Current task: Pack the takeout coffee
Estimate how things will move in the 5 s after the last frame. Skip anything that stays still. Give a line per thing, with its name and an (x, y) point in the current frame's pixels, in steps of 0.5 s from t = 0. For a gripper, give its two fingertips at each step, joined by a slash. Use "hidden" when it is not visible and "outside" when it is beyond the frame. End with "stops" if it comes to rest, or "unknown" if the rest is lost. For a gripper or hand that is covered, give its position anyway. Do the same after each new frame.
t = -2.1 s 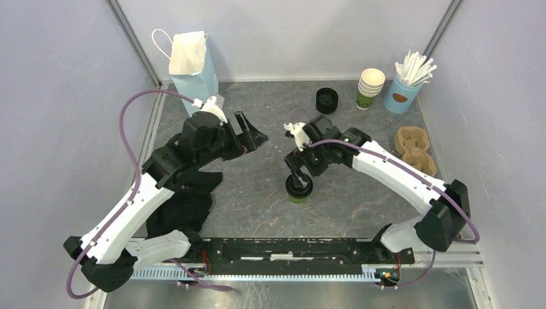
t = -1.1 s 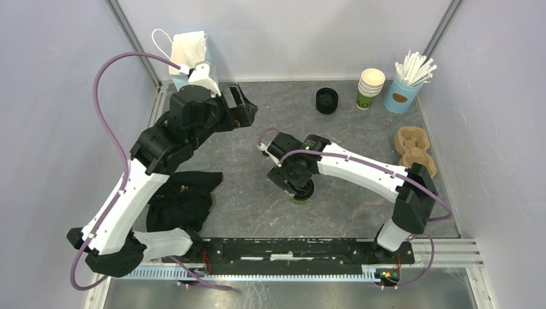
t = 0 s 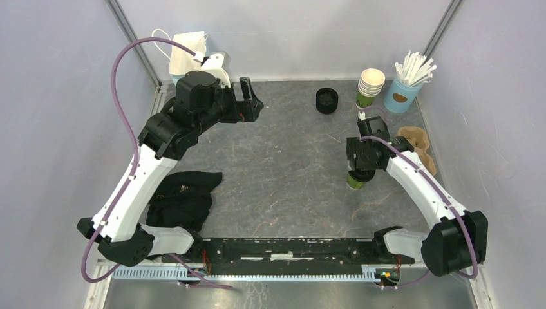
green cup with black lid: (359, 175) (360, 173) (354, 170) (343, 177) (336, 179) (339, 180) (345, 179) (352, 178) stops
robot's left gripper: (235, 104)/(262, 104) (236, 104)/(263, 105) (245, 105)/(269, 106) (283, 156)/(297, 146) (319, 171)/(331, 165) (321, 175)/(334, 170) (330, 173)/(343, 170) (337, 171)/(352, 167) (305, 145)/(321, 139) (265, 128)/(285, 129) (255, 130)/(277, 133)
robot's right gripper: (351, 168)/(373, 167) (352, 162)/(378, 159) (350, 164)/(372, 159) (331, 177)/(349, 164) (329, 179)/(346, 165) (330, 177)/(348, 163) (335, 168)/(357, 155) (338, 155)/(362, 144) (355, 119)/(382, 116) (368, 91)/(385, 99) (376, 82)/(384, 88)

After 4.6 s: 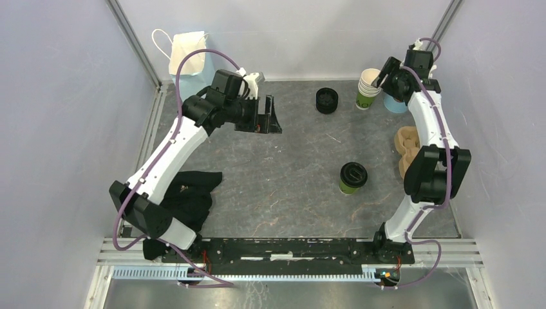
green paper cup: (371, 84) (371, 84) (370, 83) (369, 82) (370, 81) (372, 82) (369, 89) (346, 123) (322, 158) (307, 183) (309, 187)
robot's left gripper: (260, 129)/(281, 131) (254, 130)/(276, 133) (254, 128)/(277, 131) (253, 126)/(275, 129) (253, 126)/(275, 128) (253, 126)/(275, 128) (253, 126)/(275, 128) (253, 126)/(276, 128) (245, 125)/(269, 128) stops
robot's right gripper: (373, 84)/(388, 92) (377, 82)/(384, 87) (380, 77)/(385, 80) (381, 78)/(384, 80) (383, 79)/(383, 79) (389, 78)/(389, 78) (387, 84)/(387, 84) (395, 66)/(395, 66) (324, 104)/(324, 104) (313, 169)/(313, 169) (320, 140)/(334, 135)

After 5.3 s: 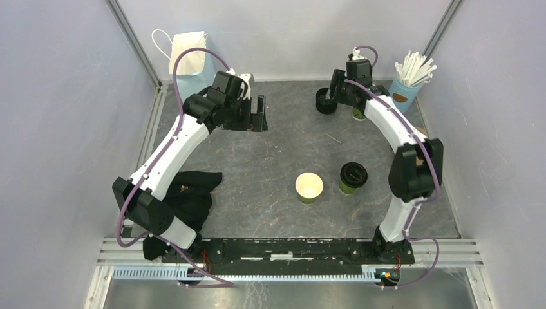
robot's right gripper: (328, 95)/(342, 98) (332, 91)/(343, 94) (334, 93)/(342, 95) (337, 96)/(341, 97) (337, 95)/(342, 96) (338, 96)/(340, 97) (338, 94)/(340, 94) (341, 96)/(342, 97) (339, 95)/(345, 97) (322, 91)/(333, 90) (320, 93)/(329, 91)

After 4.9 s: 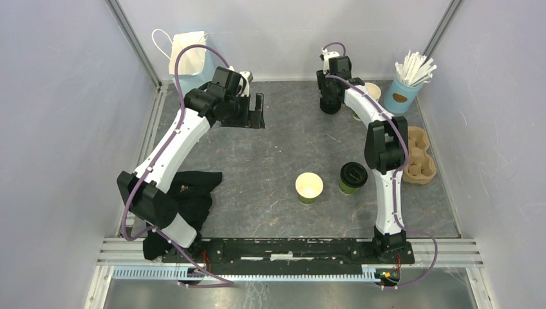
black cup lid: (330, 96) (329, 96) (329, 96) (330, 93) (324, 81) (316, 117) (323, 112) (325, 113) (325, 116) (323, 120) (309, 140)
robot's left gripper: (240, 125)/(263, 126) (239, 125)/(262, 126) (239, 125)/(262, 126) (239, 125)/(263, 127) (242, 130)/(265, 131) (268, 123)/(280, 113) (307, 121)/(312, 105) (315, 120)/(320, 105) (319, 122)/(324, 109) (318, 122)/(324, 109) (296, 140)/(312, 132)
robot's right gripper: (320, 92)/(329, 90) (319, 97)/(324, 96) (321, 96)/(323, 96) (321, 90)/(322, 90) (317, 73)/(317, 73) (318, 112)/(318, 112) (330, 109)/(330, 109) (331, 113)/(330, 113) (329, 117)/(328, 117) (327, 119)/(325, 118) (339, 119)/(356, 115)

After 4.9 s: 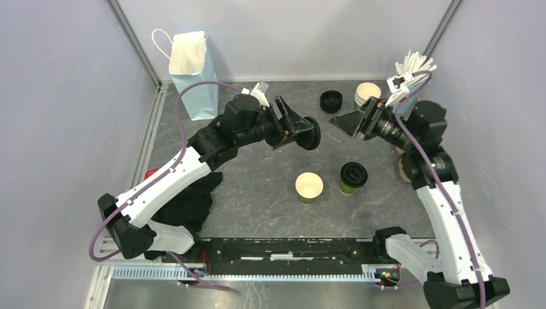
black cup lid: (308, 133) (311, 160) (310, 179) (310, 181) stops
robot's left gripper: (298, 136)/(313, 126) (308, 170)/(329, 174) (302, 170)/(322, 178) (301, 175)/(321, 183) (301, 177)/(320, 186) (301, 178)/(320, 187) (303, 172)/(327, 183) (274, 171)/(298, 172) (287, 183)/(302, 178) (291, 182)/(305, 178) (292, 185)/(303, 181)
robot's right gripper: (330, 120)/(341, 119) (368, 131)/(397, 125) (369, 135)/(399, 128) (367, 137)/(397, 130) (368, 138)/(398, 131) (367, 139)/(397, 132) (368, 139)/(398, 132) (355, 151)/(379, 144) (322, 188)/(331, 186) (320, 180)/(326, 179) (321, 185)/(325, 184)

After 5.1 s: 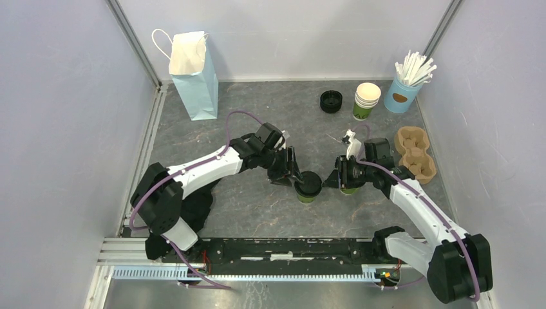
robot's left gripper: (292, 185)/(303, 182) (291, 186)/(302, 183) (290, 174)/(301, 171) (289, 180)/(296, 178) (289, 183)/(297, 181) (290, 187)/(295, 185) (277, 190)/(287, 188) (280, 178)/(296, 175) (287, 179)/(296, 178) (279, 180)/(290, 176) (281, 183)/(287, 181)
robot's right gripper: (322, 185)/(326, 184) (323, 186)/(328, 185) (317, 177)/(324, 175) (315, 182)/(321, 181) (314, 183)/(320, 181) (315, 183)/(320, 182) (310, 182)/(316, 179) (307, 182)/(313, 178) (300, 174)/(306, 170) (303, 178)/(313, 174) (303, 186)/(311, 183)

